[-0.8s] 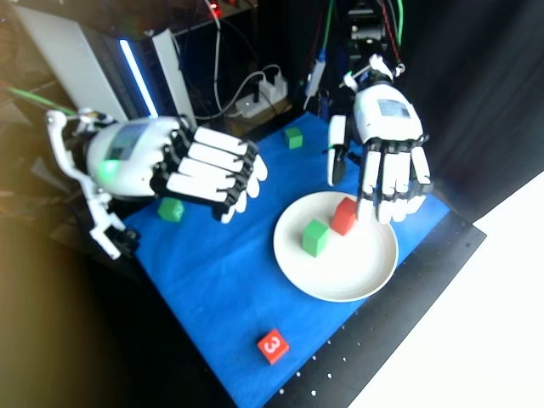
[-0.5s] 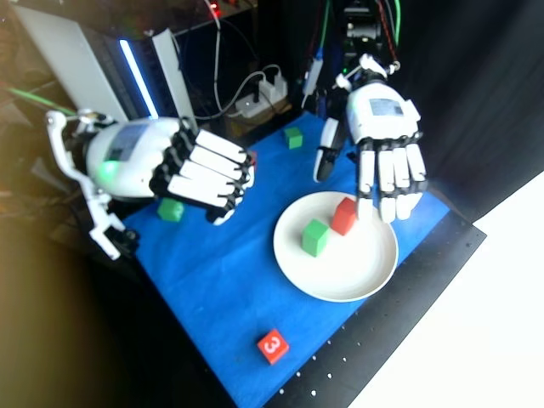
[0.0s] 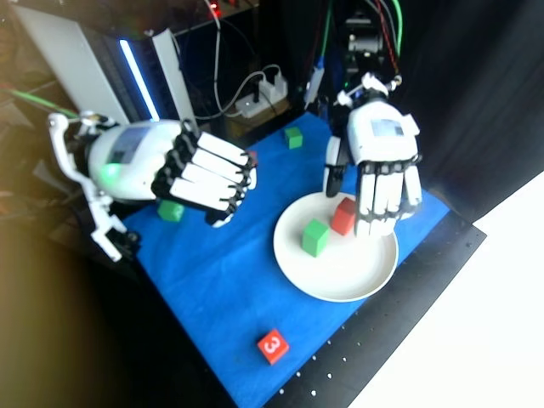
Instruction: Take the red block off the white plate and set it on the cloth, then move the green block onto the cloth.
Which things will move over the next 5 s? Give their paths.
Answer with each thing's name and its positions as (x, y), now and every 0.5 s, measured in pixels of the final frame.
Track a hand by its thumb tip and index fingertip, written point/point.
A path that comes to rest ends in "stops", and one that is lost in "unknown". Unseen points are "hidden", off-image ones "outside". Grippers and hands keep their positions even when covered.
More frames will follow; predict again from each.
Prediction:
red rectangular block: (344, 216) (344, 216) (347, 204) (347, 186) (332, 148) (309, 147) (298, 151) (302, 153) stops
left robot hand: (226, 173)/(252, 184) (226, 173)/(252, 185) (226, 174)/(252, 186) (226, 174)/(252, 187) (227, 174)/(252, 186) (227, 174)/(253, 186) (226, 176)/(252, 189) (230, 181)/(260, 197) (247, 189)/(279, 206) (281, 204)/(313, 217) (316, 218)/(348, 227)
right robot hand: (329, 196)/(360, 235) (326, 204)/(352, 241) (335, 196)/(356, 222) (339, 182)/(353, 197) (324, 143)/(327, 150) (301, 140)/(304, 150) (291, 146)/(309, 161) (294, 139)/(323, 161) (300, 134)/(338, 159) (311, 132)/(353, 154) (322, 130)/(368, 148)

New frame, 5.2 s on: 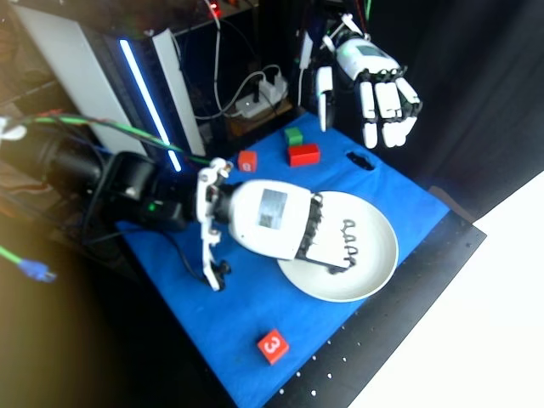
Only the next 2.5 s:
green rectangular block: hidden hidden hidden (287, 199) (259, 194) (229, 200)
left robot hand: (325, 224)/(356, 234) (313, 224)/(342, 235) (309, 228)/(332, 236) (286, 197)/(310, 204) (249, 180)/(273, 185) (220, 186)/(243, 194)

